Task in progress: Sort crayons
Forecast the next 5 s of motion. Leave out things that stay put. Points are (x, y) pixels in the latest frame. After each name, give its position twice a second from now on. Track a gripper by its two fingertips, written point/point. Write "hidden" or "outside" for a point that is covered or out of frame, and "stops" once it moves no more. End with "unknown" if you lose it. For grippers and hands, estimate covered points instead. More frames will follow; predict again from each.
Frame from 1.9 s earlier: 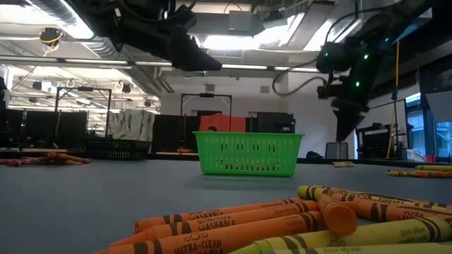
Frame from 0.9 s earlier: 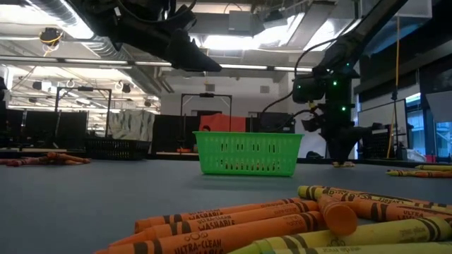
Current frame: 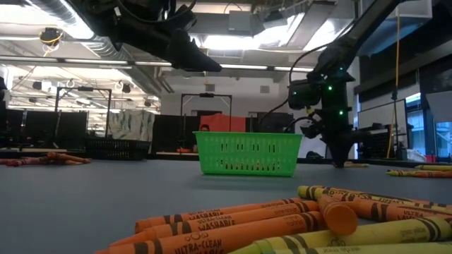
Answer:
yellow crayon: (339, 166) (309, 129) (282, 88) (273, 81) (256, 168) (250, 168) (250, 168) (250, 168) (250, 167) (257, 150) (259, 109)
pale green crayon: (355, 166) (343, 164) stops
robot's left gripper: (219, 69)/(220, 68) (219, 68)/(219, 68) (226, 78)/(226, 78) (258, 83)/(260, 82) (255, 98)/(256, 99) (214, 133)/(213, 135) (198, 129)/(197, 132) (193, 134)/(192, 136) (194, 131)/(194, 133) (204, 113)/(205, 115) (219, 88)/(221, 87)
robot's right gripper: (340, 165)/(340, 165) (306, 109)/(306, 109) (286, 70)/(286, 70) (277, 60)/(277, 60) (282, 73)/(282, 73) (269, 115)/(266, 113) (252, 137)/(250, 136) (250, 159)/(243, 158) (247, 171)/(245, 170) (256, 156)/(256, 156) (265, 108)/(265, 108)

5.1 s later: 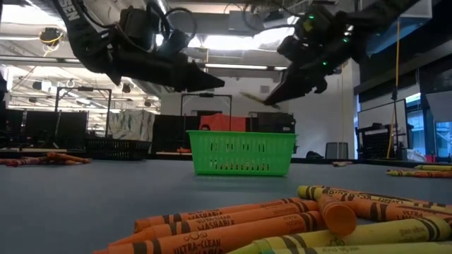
yellow crayon: (259, 100) (260, 82) (260, 74) (255, 76) (222, 91) (165, 117) (130, 132) hidden hidden hidden hidden
robot's left gripper: (222, 85)/(224, 84) (250, 66)/(254, 64) (256, 60)/(257, 59) (257, 57)/(257, 57) (214, 83)/(214, 83) (150, 113)/(150, 113) (132, 133)/(133, 134) (150, 115)/(153, 117) (197, 83)/(198, 81) stops
robot's right gripper: (265, 101)/(265, 101) (257, 74)/(257, 74) (256, 70)/(256, 70) (256, 69)/(255, 70) (275, 71)/(272, 73) (277, 75)/(275, 78) (278, 76)/(275, 79) (277, 78)/(276, 80) (298, 98)/(303, 94) (320, 133)/(325, 130) (340, 151)/(337, 146)

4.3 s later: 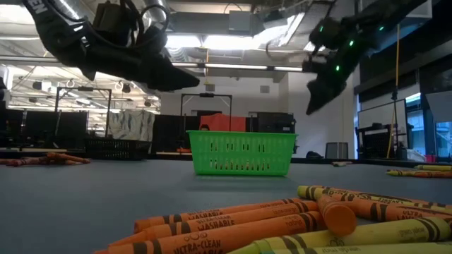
pale green crayon: (343, 164) (343, 164) (343, 164) (343, 164) (347, 165) (352, 160) (323, 129) (282, 97) (242, 66) (233, 67) (227, 68)
robot's left gripper: (199, 83)/(199, 82) (199, 84)/(199, 83) (199, 84)/(199, 83) (199, 84)/(199, 83) (199, 84)/(199, 83) (199, 84)/(199, 83) (201, 79)/(201, 78) (203, 75)/(204, 73) (204, 74)/(205, 72) (230, 79)/(233, 77) (234, 83)/(235, 83)
robot's right gripper: (308, 115)/(314, 113) (331, 144)/(333, 140) (347, 158)/(341, 154) (349, 168)/(342, 164) (349, 167)/(346, 166) (350, 158)/(349, 158) (317, 126)/(317, 126) (267, 93)/(267, 93) (240, 60)/(240, 60) (227, 63)/(227, 63) (227, 63)/(227, 63)

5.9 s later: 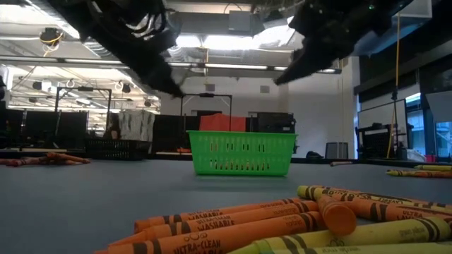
pale green crayon: (180, 87) (148, 111) (115, 135) hidden hidden hidden hidden hidden hidden hidden hidden
yellow crayon: (338, 164) (338, 164) (338, 164) (338, 164) (338, 164) (338, 164) (338, 164) (338, 164) (336, 164) (332, 164) (328, 163)
robot's left gripper: (177, 96)/(178, 96) (131, 119)/(131, 120) (117, 133)/(118, 133) (129, 133)/(132, 134) (176, 115)/(178, 114) (186, 107)/(187, 106) stops
robot's right gripper: (283, 81)/(278, 85) (286, 86)/(281, 90) (286, 86)/(281, 90) (283, 94)/(285, 93) (308, 115)/(313, 112) (322, 131)/(327, 129) (333, 145)/(330, 141) (340, 160)/(334, 156) (335, 162)/(330, 159) (334, 168)/(329, 166) (329, 163)/(329, 162)

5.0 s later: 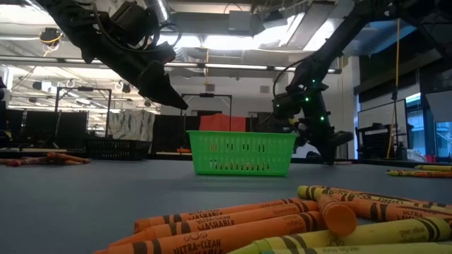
yellow crayon: (328, 163) (308, 143) (287, 123) (266, 104) (251, 78) (251, 72) (243, 66) (235, 122) (230, 167) stops
robot's left gripper: (185, 108)/(186, 107) (185, 108)/(186, 107) (191, 101)/(192, 100) (214, 95)/(216, 95) (237, 72)/(242, 70) (244, 86)/(246, 84) (249, 74)/(250, 73) (249, 76)/(249, 75) (216, 121)/(217, 122) (215, 139)/(213, 140) (227, 157)/(224, 158)
robot's right gripper: (329, 163)/(329, 162) (324, 146)/(324, 146) (289, 113)/(289, 113) (265, 98)/(265, 98) (253, 71)/(253, 71) (254, 66)/(253, 66) (248, 58)/(248, 58) (248, 63)/(248, 63) (251, 91)/(252, 91) stops

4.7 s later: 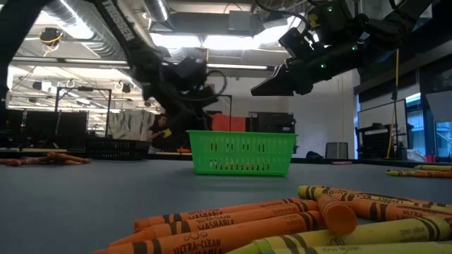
yellow crayon: (230, 167) (230, 167) (230, 167) (230, 167) (230, 167) (230, 167) (230, 167) (232, 167) (238, 154) (249, 120) (265, 87)
robot's left gripper: (222, 147)/(220, 149) (228, 157)/(225, 159) (226, 159)/(222, 160) (216, 162)/(212, 164) (190, 131)/(188, 132) (165, 119)/(165, 121) (168, 115)/(168, 116) (168, 114)/(168, 115) (169, 113)/(169, 114) (176, 106)/(176, 105) (211, 80)/(211, 77)
robot's right gripper: (252, 93)/(252, 92) (252, 94)/(253, 93) (252, 94)/(253, 93) (253, 96)/(254, 95) (239, 128)/(243, 127) (224, 155)/(231, 156) (228, 168)/(236, 168) (231, 169)/(231, 169) (225, 147)/(226, 147) (237, 113)/(237, 113) (253, 75)/(254, 75)

